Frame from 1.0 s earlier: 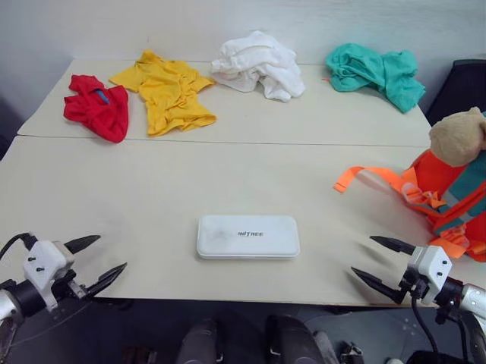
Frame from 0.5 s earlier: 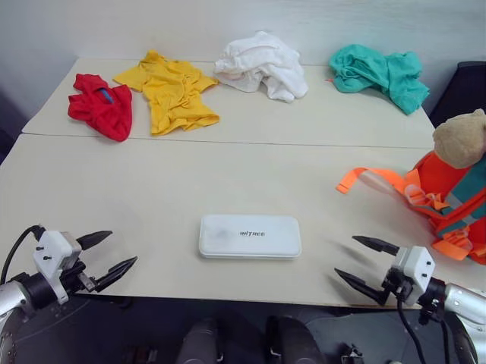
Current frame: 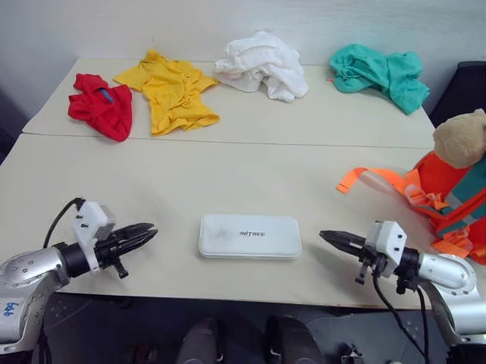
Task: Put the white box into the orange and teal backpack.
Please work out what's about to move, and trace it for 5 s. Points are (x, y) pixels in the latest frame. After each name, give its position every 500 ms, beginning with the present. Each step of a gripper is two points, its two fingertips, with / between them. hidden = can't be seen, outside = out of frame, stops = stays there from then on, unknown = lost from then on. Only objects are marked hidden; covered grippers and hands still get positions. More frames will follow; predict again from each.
white box: (250, 236) (250, 236) (250, 236) (245, 231) (241, 233) (222, 221) (208, 212) (179, 195) (144, 169) (149, 158) (191, 155)
orange and teal backpack: (463, 193) (463, 193) (463, 193) (463, 193) (463, 193) (463, 193) (462, 190) (429, 173) (357, 153) (314, 163) (317, 162)
beige plush keychain: (461, 140) (461, 140) (461, 140) (461, 140) (461, 140) (459, 138) (455, 132) (401, 124) (286, 131) (257, 175) (262, 178)
left gripper: (154, 225)/(158, 231) (175, 227)/(179, 229) (194, 226)/(198, 224) (220, 230)/(226, 221) (219, 238)/(223, 234) (200, 231)/(204, 228) (189, 225)/(192, 223) (166, 210)/(169, 208) (137, 188)/(139, 184) (138, 182)/(140, 178) (179, 177)/(183, 176)
right gripper: (320, 231)/(319, 234) (317, 224)/(314, 241) (313, 234)/(311, 245) (295, 237)/(295, 241) (302, 242)/(301, 248) (412, 240)/(389, 254) (464, 218)/(436, 220) (392, 176)/(375, 177) (287, 186)/(282, 189) (287, 216)/(283, 219) (288, 214)/(284, 216)

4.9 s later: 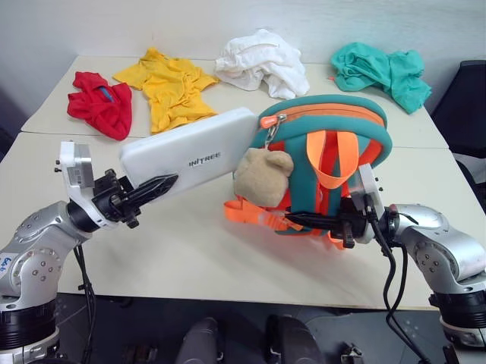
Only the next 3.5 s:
orange and teal backpack: (317, 162) (316, 163) (314, 164) (314, 166) (320, 166) (316, 162) (304, 162) (302, 161)
beige plush keychain: (262, 177) (262, 183) (261, 189) (260, 191) (267, 187) (252, 171) (211, 176) (211, 202)
left gripper: (175, 179)/(178, 175) (197, 169)/(201, 180) (219, 159)/(223, 185) (216, 161)/(219, 198) (258, 162)/(261, 210) (235, 165)/(238, 183) (202, 174)/(206, 184) (190, 199)/(198, 218)
right gripper: (289, 214)/(285, 216) (287, 214)/(283, 216) (285, 214)/(282, 216) (286, 212)/(283, 215) (288, 212)/(284, 215) (284, 208)/(280, 209) (282, 206)/(278, 209) (310, 198)/(296, 218)

